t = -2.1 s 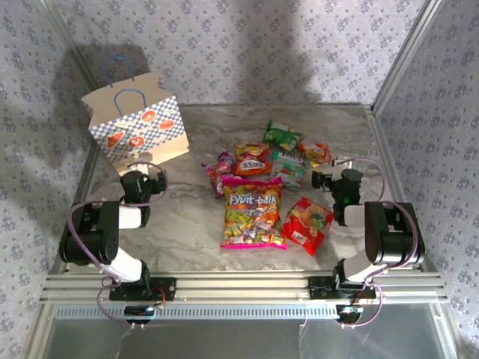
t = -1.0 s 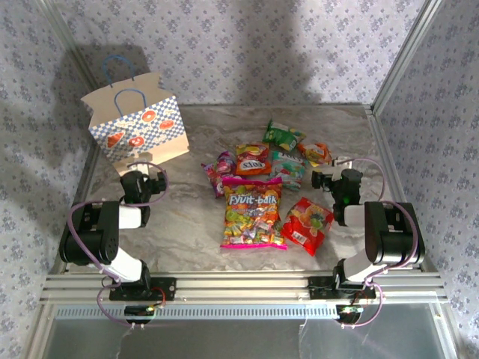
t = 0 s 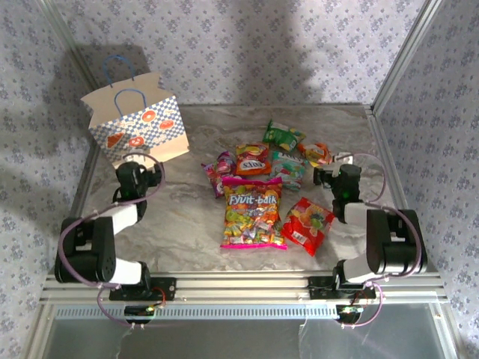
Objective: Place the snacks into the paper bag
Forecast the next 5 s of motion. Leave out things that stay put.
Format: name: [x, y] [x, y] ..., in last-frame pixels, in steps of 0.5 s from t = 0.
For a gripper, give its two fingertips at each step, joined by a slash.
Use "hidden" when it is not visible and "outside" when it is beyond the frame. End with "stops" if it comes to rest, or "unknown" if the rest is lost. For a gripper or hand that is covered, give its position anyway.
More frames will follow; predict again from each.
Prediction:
blue checkered paper bag: [137, 125] [137, 125] [137, 125] [137, 125] [137, 125] [137, 125] [137, 125] [137, 124] [140, 130] [146, 141] [148, 151]
robot's left gripper: [130, 168]/[156, 164] [125, 153]/[154, 149] [117, 139]/[145, 134] [107, 117]/[140, 116] [103, 123]/[132, 122] [105, 111]/[131, 110] [107, 108]/[129, 108] [114, 105]/[121, 105] [120, 108]/[120, 108] [129, 113]/[130, 113] [137, 136]/[138, 136]
robot's right gripper: [320, 168]/[346, 169] [324, 152]/[353, 153] [325, 150]/[355, 152] [311, 158]/[340, 156] [299, 158]/[328, 153] [285, 162]/[313, 153] [282, 164]/[309, 154] [283, 163]/[311, 153] [284, 163]/[312, 154] [287, 164]/[316, 156] [292, 169]/[321, 161]

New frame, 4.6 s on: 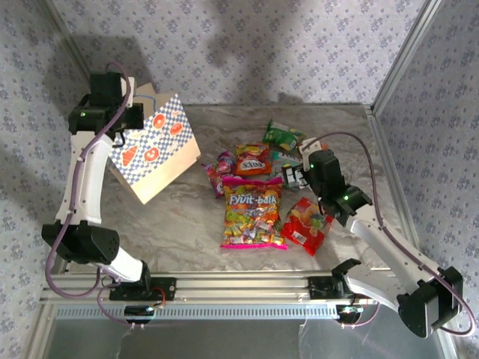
blue checkered paper bag: [147, 143] [149, 153] [150, 164] stops
robot's left gripper: [132, 115]/[133, 115] [139, 140]/[140, 140] [150, 150]/[151, 150] [150, 153]/[160, 154] [122, 155]/[142, 157] [92, 154]/[114, 151] [97, 138]/[116, 135] [98, 138]/[117, 136] [97, 145]/[113, 140] [103, 142]/[117, 138] [108, 141]/[116, 138]
robot's right gripper: [288, 166]/[317, 157] [292, 169]/[322, 161] [291, 172]/[320, 165] [292, 174]/[321, 167] [291, 175]/[319, 168] [287, 169]/[316, 161] [282, 159]/[311, 151] [279, 161]/[307, 153] [279, 162]/[307, 153] stops

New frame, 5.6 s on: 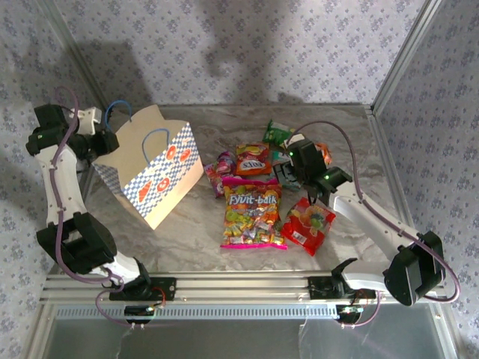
blue checkered paper bag: [150, 165] [155, 169] [161, 173] [164, 176] stops
robot's left gripper: [114, 144]/[118, 143] [119, 146]/[120, 146] [125, 160]/[126, 160] [133, 174]/[134, 173] [126, 176]/[138, 170] [108, 173]/[126, 167] [101, 167]/[119, 160] [100, 163]/[118, 156] [100, 160]/[117, 152] stops
robot's right gripper: [281, 167]/[309, 158] [283, 169]/[311, 160] [285, 173]/[313, 164] [285, 174]/[313, 165] [286, 174]/[314, 167] [286, 172]/[315, 165] [293, 177]/[323, 175] [301, 199]/[329, 206] [305, 224]/[328, 240] [300, 230]/[318, 249] [298, 230]/[316, 248]

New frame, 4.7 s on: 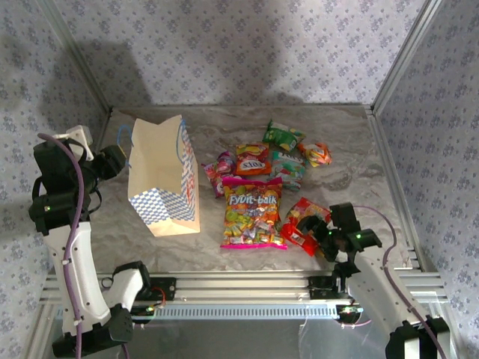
red Lot 100 candy packet: [307, 227] [307, 227] [307, 227] [307, 227] [306, 216] [307, 215] [310, 210] [312, 203] [307, 180] [292, 151] [271, 126]
robot's left gripper: [100, 159]/[117, 151] [99, 156]/[117, 149] [100, 156]/[118, 149] [101, 155]/[118, 148] [101, 155]/[118, 148] [102, 155]/[119, 148] [101, 142]/[116, 136] [118, 139]/[132, 135] [121, 139]/[124, 138] [122, 141]/[123, 141] [122, 143]/[122, 143]
robot's right gripper: [299, 230]/[316, 248] [298, 230]/[316, 248] [298, 230]/[316, 248] [300, 230]/[313, 245] [303, 223]/[309, 230] [307, 223]/[310, 226] [310, 221]/[312, 223] [313, 209]/[316, 210] [307, 189]/[310, 189] [294, 161]/[297, 161] [275, 138]/[279, 138]

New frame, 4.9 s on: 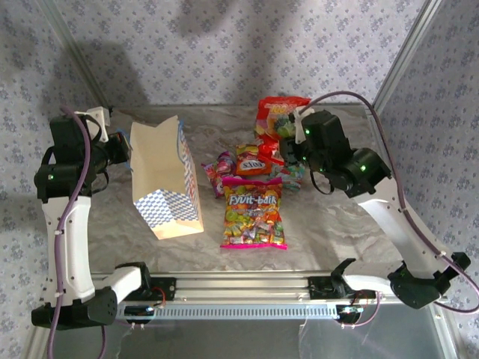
red Lot 100 candy packet: [281, 129] [230, 115] [185, 108] [160, 109] [153, 107] [150, 110] [159, 123] [162, 127] [166, 135] [171, 143] [183, 142]
robot's right gripper: [282, 143]/[286, 142] [239, 128]/[242, 127] [201, 127]/[204, 124] [172, 129]/[175, 127] [158, 126]/[162, 124] [153, 127]/[156, 126] [159, 136]/[162, 136] [161, 141]/[164, 140] [168, 149]/[170, 149] [172, 154]/[174, 153] [190, 155]/[192, 154]

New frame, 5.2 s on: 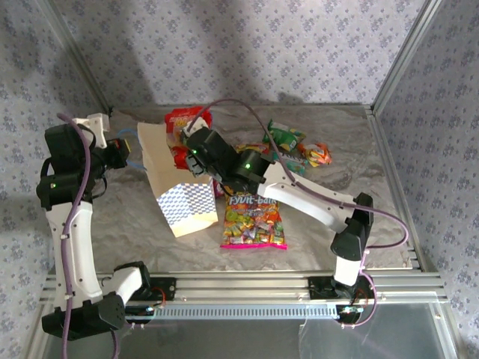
red Lot 100 candy packet: [190, 138] [180, 143] [175, 151] [174, 157] hidden [200, 188] [199, 187] [192, 188] stops
robot's left gripper: [125, 144]/[125, 144] [129, 142]/[129, 142] [129, 143]/[129, 143] [129, 143]/[130, 143] [131, 145]/[131, 145] [127, 150]/[129, 150] [119, 152]/[120, 152] [111, 137]/[111, 137] [118, 140]/[122, 139] [115, 146]/[128, 144] [119, 149]/[133, 147]
robot's right gripper: [193, 151]/[195, 150] [186, 155]/[189, 154] [179, 164]/[182, 163] [178, 168]/[181, 166] [168, 167]/[185, 158] [188, 150]/[209, 138] [240, 148]/[261, 140] [248, 152]/[268, 146] [263, 152]/[284, 147] [287, 152]/[309, 153] [305, 150]/[331, 157]

